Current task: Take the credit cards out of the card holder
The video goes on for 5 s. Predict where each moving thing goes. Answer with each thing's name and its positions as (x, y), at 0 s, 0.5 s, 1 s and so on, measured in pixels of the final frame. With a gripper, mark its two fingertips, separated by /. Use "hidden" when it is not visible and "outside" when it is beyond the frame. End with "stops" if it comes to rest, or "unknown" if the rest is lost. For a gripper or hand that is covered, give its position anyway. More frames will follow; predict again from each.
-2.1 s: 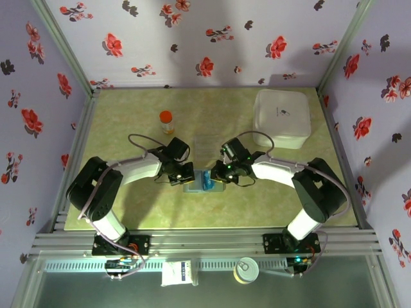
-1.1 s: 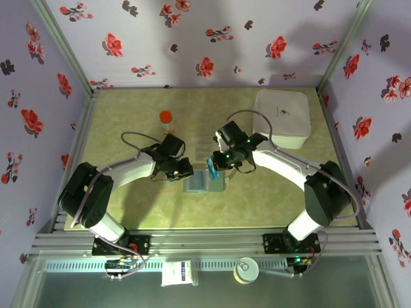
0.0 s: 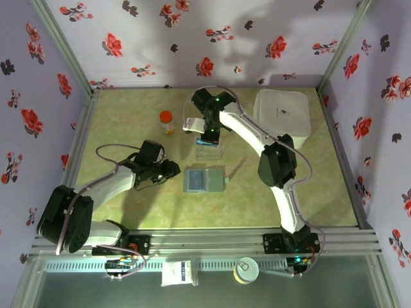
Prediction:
blue credit card: (207, 142) (208, 147) (208, 152) stops
robot's left gripper: (174, 175)/(179, 172) (172, 174)/(177, 171) (170, 176)/(175, 173) (170, 177)/(174, 174) (170, 175)/(175, 172) (173, 171)/(178, 168) (180, 174)/(182, 172) (185, 178)/(185, 178) stops
robot's right gripper: (208, 141)/(208, 140) (209, 145)/(209, 145) (209, 151)/(209, 151) (209, 153)/(209, 153) (208, 150)/(208, 146) (206, 144)/(209, 140) (195, 157)/(201, 156) (198, 171)/(204, 173) (194, 173)/(200, 174) (194, 177)/(199, 178) (197, 177)/(202, 179)

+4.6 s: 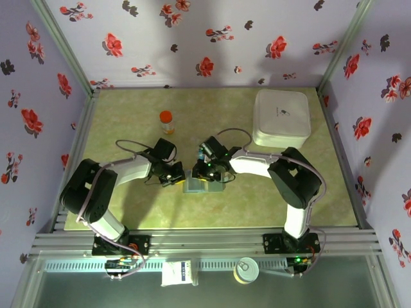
robot's left gripper: (184, 180)/(184, 180) (184, 180)/(184, 180) (184, 178)/(184, 178) (188, 176)/(191, 174) (193, 177)/(196, 176) (194, 177)/(196, 176) (202, 175)/(206, 173) (210, 177)/(217, 174) (211, 175)/(217, 173) (194, 170)/(198, 168) (186, 176)/(187, 175)
robot's right gripper: (194, 177)/(199, 178) (198, 177)/(202, 178) (201, 178)/(205, 179) (201, 178)/(205, 179) (201, 178)/(205, 179) (202, 174)/(207, 176) (216, 165)/(221, 167) (221, 167)/(226, 169) (221, 167)/(226, 169) (211, 173)/(216, 175) (201, 177)/(205, 178)

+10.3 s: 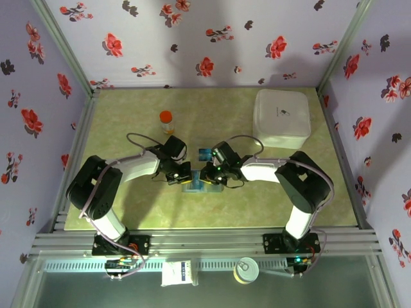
blue credit card: (198, 180) (198, 180) (203, 178) (206, 177) (216, 170) (216, 158) (211, 149) (208, 150) stops
robot's left gripper: (190, 180)/(190, 180) (190, 180)/(190, 180) (190, 180)/(190, 180) (190, 180)/(190, 180) (189, 176)/(189, 176) (183, 178)/(183, 178) (181, 181)/(181, 181) (180, 183)/(180, 183) (180, 183)/(180, 183) (181, 184)/(181, 183) (181, 180)/(181, 180)
robot's right gripper: (201, 178)/(203, 179) (202, 177)/(204, 178) (207, 176)/(208, 176) (209, 174)/(210, 174) (217, 168)/(217, 167) (219, 156)/(219, 156) (209, 145)/(209, 145) (208, 146)/(208, 146) (208, 149)/(209, 145) (206, 150)/(209, 145) (197, 164)/(201, 163)

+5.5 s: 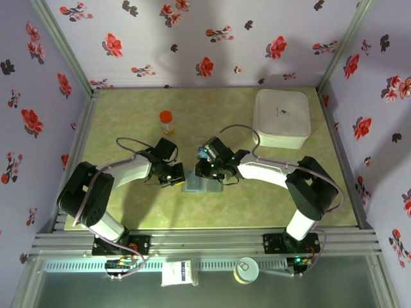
robot's left gripper: (184, 181)/(184, 181) (183, 182)/(183, 182) (183, 183)/(183, 183) (183, 183)/(183, 183) (182, 184)/(182, 184) (181, 180)/(182, 179) (189, 179)/(194, 177) (193, 180)/(196, 179) (195, 177)/(197, 176) (204, 175)/(209, 172) (208, 176)/(216, 173)
robot's right gripper: (198, 172)/(202, 173) (194, 178)/(199, 179) (193, 179)/(198, 180) (195, 179)/(201, 180) (200, 180)/(204, 181) (202, 181)/(205, 182) (202, 181)/(205, 182) (202, 181)/(205, 182) (204, 174)/(209, 176) (218, 168)/(224, 170) (223, 167)/(230, 169)

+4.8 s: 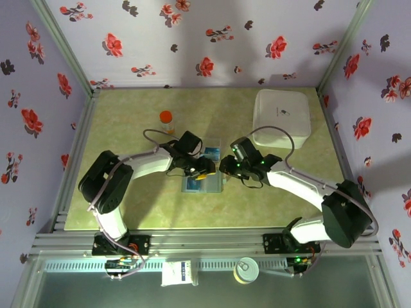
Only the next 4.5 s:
robot's left gripper: (207, 176)/(215, 173) (207, 174)/(214, 171) (190, 171)/(195, 168) (186, 175)/(188, 174) (186, 180)/(186, 180) stops
robot's right gripper: (223, 167)/(229, 169) (222, 168)/(228, 170) (211, 172)/(216, 173) (200, 175)/(205, 176) (200, 177)/(204, 178) (200, 177)/(204, 178) (199, 177)/(203, 178) (199, 177)/(201, 178) (197, 178)/(201, 179) (195, 178)/(199, 179)

